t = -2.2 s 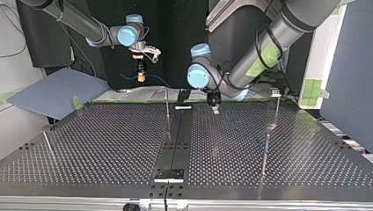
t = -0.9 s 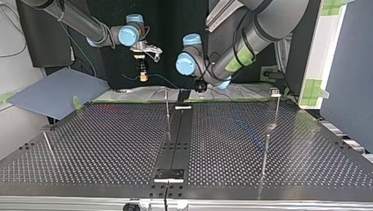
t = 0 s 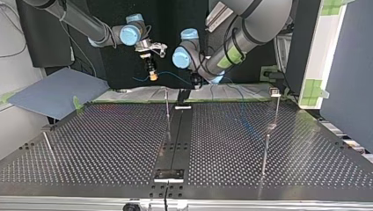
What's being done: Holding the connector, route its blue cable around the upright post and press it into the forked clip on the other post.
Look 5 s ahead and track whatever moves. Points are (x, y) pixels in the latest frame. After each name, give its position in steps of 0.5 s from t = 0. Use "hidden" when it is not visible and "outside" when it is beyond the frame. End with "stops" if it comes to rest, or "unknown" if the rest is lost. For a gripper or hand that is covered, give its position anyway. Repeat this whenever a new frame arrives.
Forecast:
blue cable: (217, 82) (218, 78) (218, 77) (217, 77) (213, 82) (210, 86) (209, 87) (207, 86) (206, 86) (205, 89) (204, 91)
robot's left gripper: (197, 88) (192, 87) (190, 85) (190, 85) (189, 82) (188, 84) (187, 83) (186, 88) (185, 91) (184, 94) (184, 94)
robot's right gripper: (154, 76) (155, 75) (155, 76) (155, 76) (152, 77) (149, 77) (145, 83) (143, 86) (141, 88) (139, 90) (135, 92)

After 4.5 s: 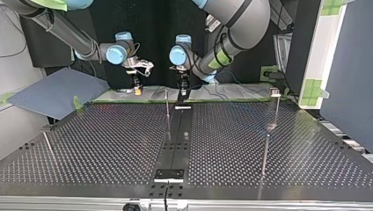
blue cable: (205, 89) (204, 91) (203, 90) (203, 86) (204, 84) (205, 85) (206, 85) (206, 84) (207, 83) stops
robot's left gripper: (184, 94) (184, 94) (185, 92) (187, 86) (184, 89) (182, 87) (183, 81) (184, 80) (183, 79) (186, 80) (190, 82)
robot's right gripper: (139, 90) (135, 92) (135, 90) (133, 89) (131, 90) (133, 89) (133, 86) (133, 83) (134, 79) (136, 78) (136, 75)

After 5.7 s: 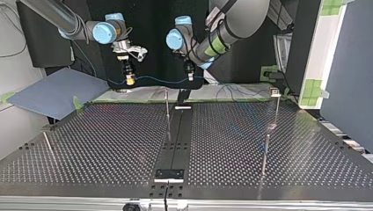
robot's left gripper: (190, 77) (189, 83) (188, 86) (187, 87) (187, 84) (181, 83) (178, 86) (177, 86) (179, 84) (180, 84) (182, 86)
robot's right gripper: (131, 80) (133, 78) (132, 77) (132, 77) (129, 79) (128, 81) stops

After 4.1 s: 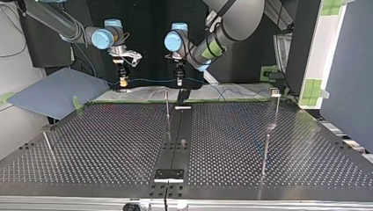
blue cable: (206, 84) (206, 84) (206, 84) (206, 84) (206, 85) (204, 87) (203, 90) (202, 94) (200, 98) (196, 101) (192, 104)
robot's left gripper: (179, 84) (181, 83) (182, 86) (184, 84) (183, 85) (181, 88) (181, 92) (182, 94) (184, 100) (183, 104) (185, 106)
robot's right gripper: (125, 82) (125, 82) (125, 82) (125, 82) (124, 83) (124, 83) (124, 84) (121, 84) (119, 87) (113, 90) (105, 92)

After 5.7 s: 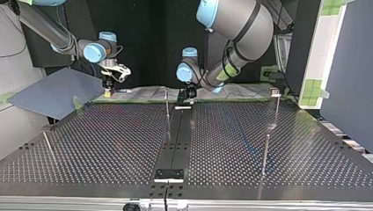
blue cable: (194, 102) (195, 99) (197, 96) (197, 95) (197, 94) (197, 94) (197, 94) (197, 95) (196, 99) (196, 99) (200, 92)
robot's left gripper: (191, 101) (185, 98) (179, 89) (174, 85) (172, 81) (169, 66) (167, 64) (168, 63) (175, 57) (184, 52) (184, 47)
robot's right gripper: (109, 93) (112, 92) (114, 91) (114, 91) (115, 91) (115, 91) (116, 92) (112, 95) (107, 101) (106, 102) (115, 95)

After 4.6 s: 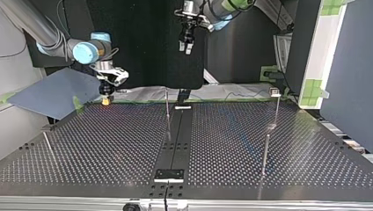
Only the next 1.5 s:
blue cable: (196, 99) (200, 91) stops
robot's left gripper: (185, 51) (187, 46) (186, 53) (192, 64)
robot's right gripper: (108, 100) (116, 94) stops

